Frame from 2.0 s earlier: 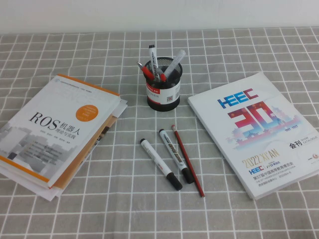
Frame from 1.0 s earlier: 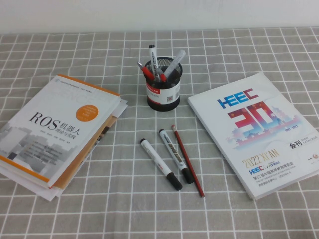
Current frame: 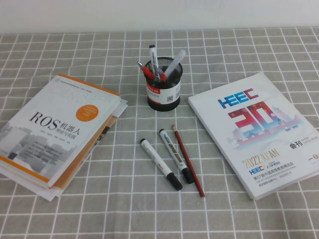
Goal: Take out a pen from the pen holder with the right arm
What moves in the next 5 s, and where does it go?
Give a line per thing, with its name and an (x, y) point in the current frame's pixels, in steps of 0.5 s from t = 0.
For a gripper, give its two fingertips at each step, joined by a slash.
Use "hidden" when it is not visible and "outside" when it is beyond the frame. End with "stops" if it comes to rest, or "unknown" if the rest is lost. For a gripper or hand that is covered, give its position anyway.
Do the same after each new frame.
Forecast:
white pen: (169, 71) (169, 71) (169, 71) (169, 71) (169, 71) (169, 71) (169, 71) (169, 72) (168, 72) (167, 66) (164, 48)
black robot gripper: outside outside outside (208, 70)/(231, 66) (190, 57)/(217, 53) (172, 51)/(197, 49) (173, 45)/(195, 46) (174, 47)/(190, 49) (174, 49)/(186, 52) (172, 43)/(181, 46) (168, 25)/(177, 26)

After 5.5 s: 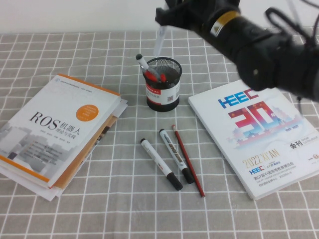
white pen: (162, 30) (198, 55) (214, 137) (198, 155) (196, 153) stops
black robot gripper: (163, 7)/(172, 7) (194, 24)/(203, 25) (201, 101)/(211, 101) (184, 128)/(194, 126) (180, 127)/(191, 126) (181, 130)/(192, 128) (177, 130)/(192, 127) (189, 135)/(210, 133) (229, 158)/(250, 161) (272, 190)/(288, 198) outside

